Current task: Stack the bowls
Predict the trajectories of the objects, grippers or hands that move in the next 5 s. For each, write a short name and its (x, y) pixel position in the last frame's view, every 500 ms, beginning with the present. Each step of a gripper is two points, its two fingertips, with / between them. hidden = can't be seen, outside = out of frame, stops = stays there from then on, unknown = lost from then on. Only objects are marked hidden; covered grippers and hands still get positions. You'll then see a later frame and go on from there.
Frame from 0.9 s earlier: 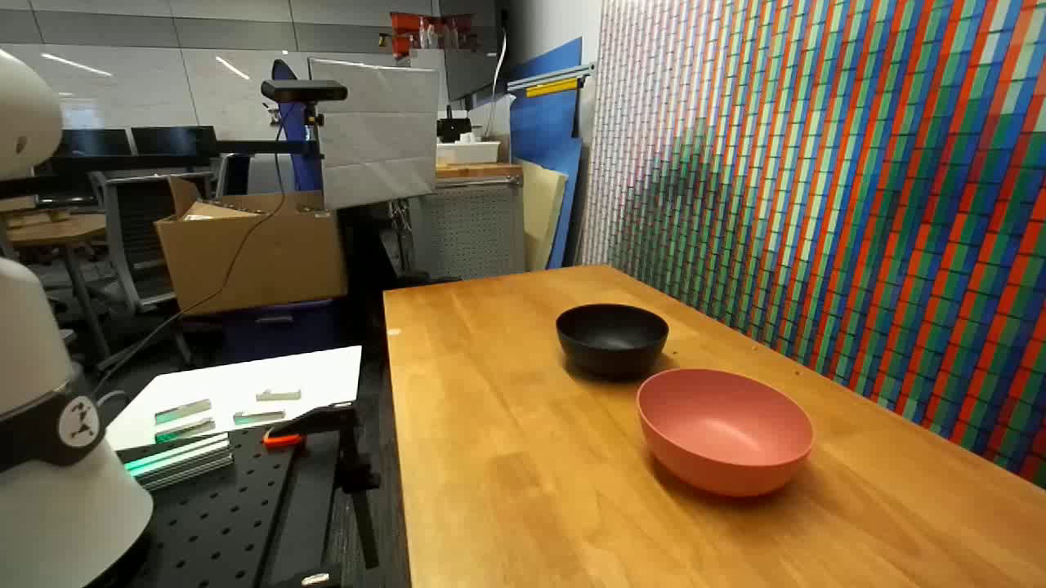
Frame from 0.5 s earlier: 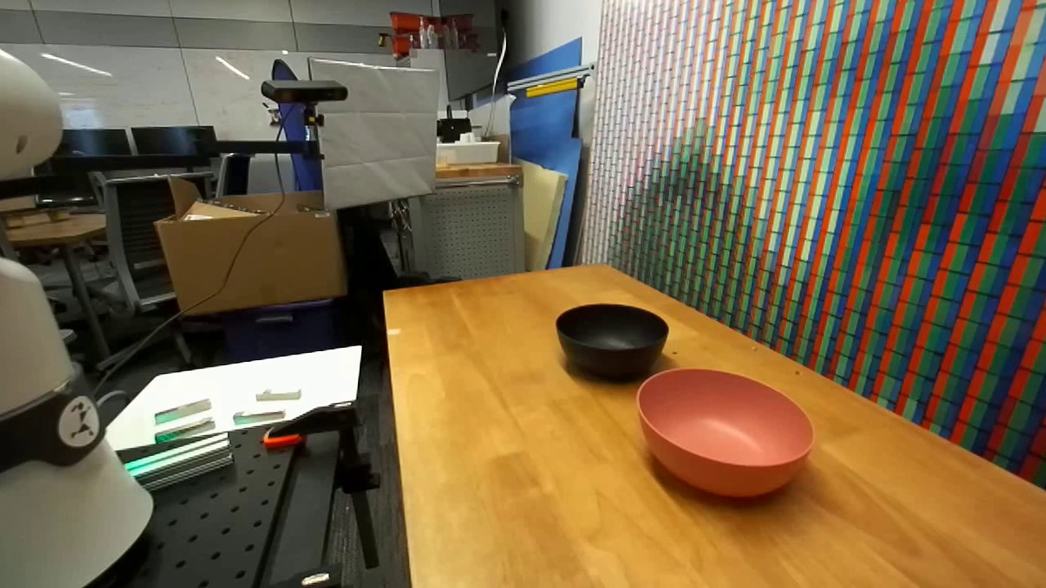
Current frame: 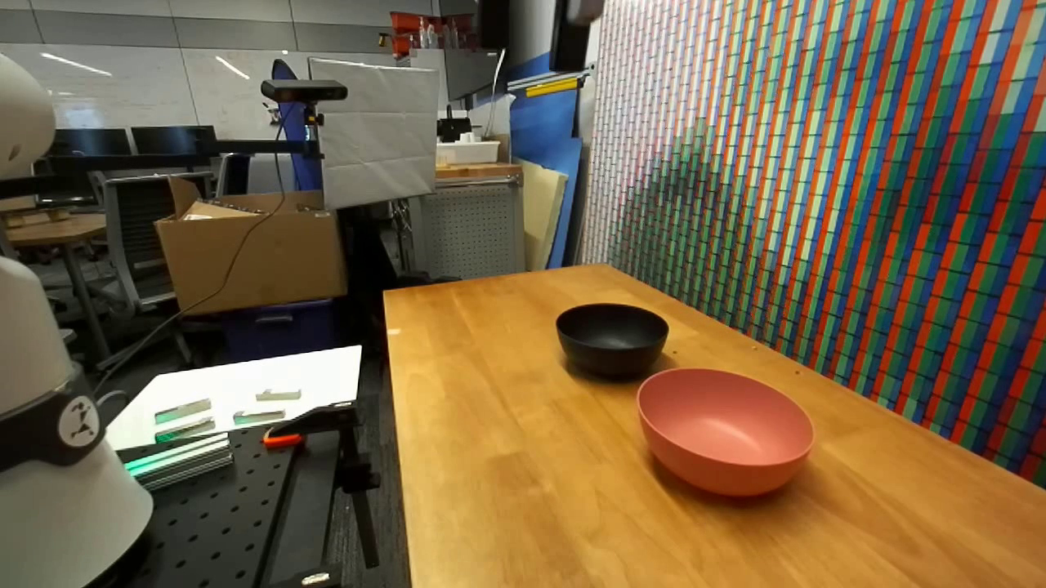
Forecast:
black bowl: (611, 340) (611, 340) (611, 340) (611, 340) (611, 340) (610, 341) (609, 343) (627, 331) (654, 313) (696, 311) (703, 347)
gripper: (561, 71)/(492, 52) (612, 198)/(551, 174) (662, 286)/(605, 264) (677, 338)/(622, 318) (660, 365)/(615, 346) (649, 365)/(634, 358) (654, 360)/(650, 358) (669, 350)/(666, 348) (698, 321)/(695, 320) (759, 318)/(756, 316) (754, 384)/(751, 381)

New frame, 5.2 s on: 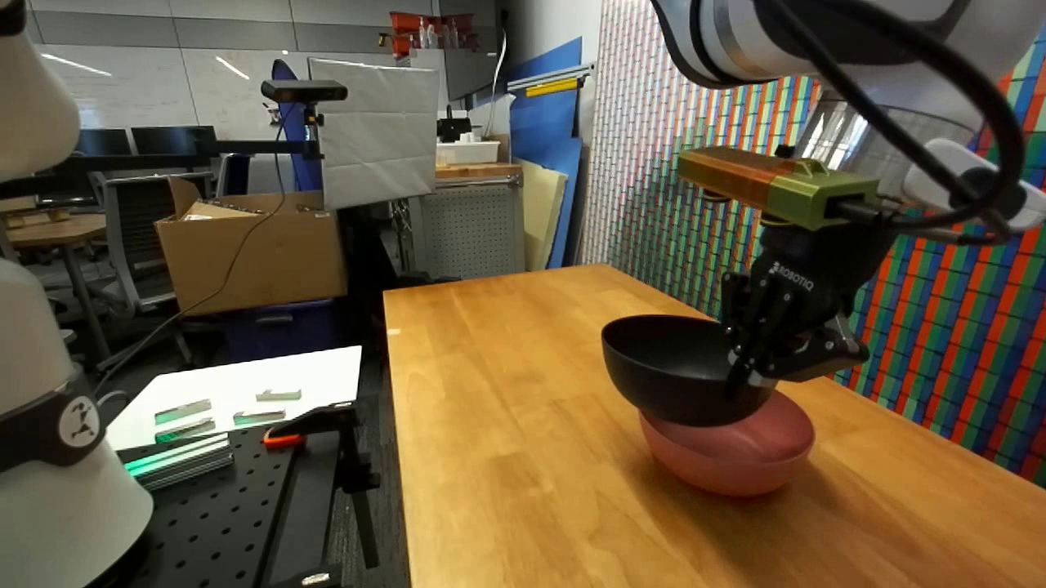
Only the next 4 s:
black bowl: (691, 369) (706, 380) (727, 420) stops
gripper: (738, 408)/(734, 404) (754, 415)/(751, 412) (769, 438)/(749, 419) (797, 420)/(739, 370) (740, 307)/(683, 272) (708, 242)/(650, 221) (757, 184)/(680, 179) (779, 156)/(696, 157) (778, 158)/(695, 158)

